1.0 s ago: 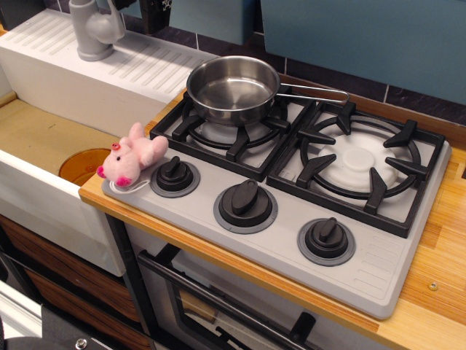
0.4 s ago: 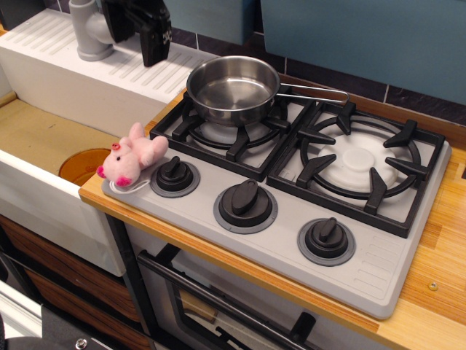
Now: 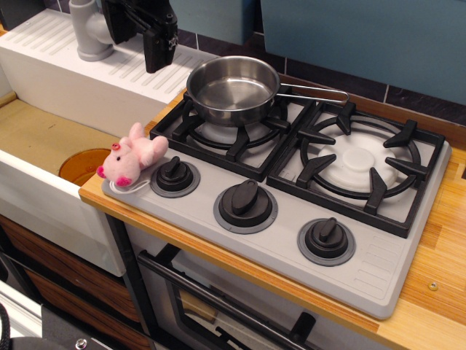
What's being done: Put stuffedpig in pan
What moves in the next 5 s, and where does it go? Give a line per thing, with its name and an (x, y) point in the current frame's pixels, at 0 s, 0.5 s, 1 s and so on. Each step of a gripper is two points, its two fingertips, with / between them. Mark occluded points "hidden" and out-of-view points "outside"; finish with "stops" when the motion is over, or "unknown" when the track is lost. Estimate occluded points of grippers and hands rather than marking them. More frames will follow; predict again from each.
pink stuffed pig: (133, 157) (133, 157) (133, 157) (133, 157) (134, 159) (138, 159) (143, 160) (134, 153) (119, 148) (96, 116) (100, 58)
black robot gripper: (119, 42)/(152, 71) (112, 66)/(147, 99) (109, 92)/(143, 126) (108, 105)/(142, 139) (111, 114)/(145, 149) (118, 120)/(151, 153) (125, 126)/(157, 156) (128, 132)/(147, 148) (125, 137)/(134, 141) (104, 105)/(113, 110) (108, 50)/(118, 53)

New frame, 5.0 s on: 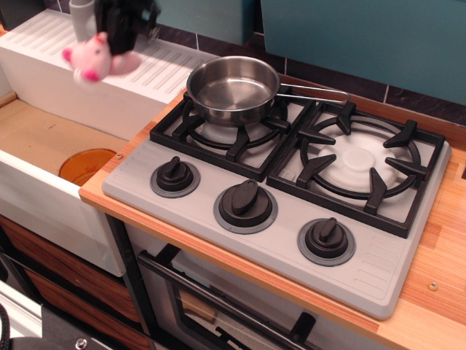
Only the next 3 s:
pink stuffed pig: (100, 58) (151, 37) (189, 49) (193, 62) (197, 75) (203, 80) (206, 82)
black robot gripper: (108, 50)/(118, 53) (155, 31)/(166, 34) (189, 42)/(202, 44) (189, 51)/(203, 52) (188, 53)/(210, 56) (173, 49)/(207, 55) (158, 36)/(202, 44)

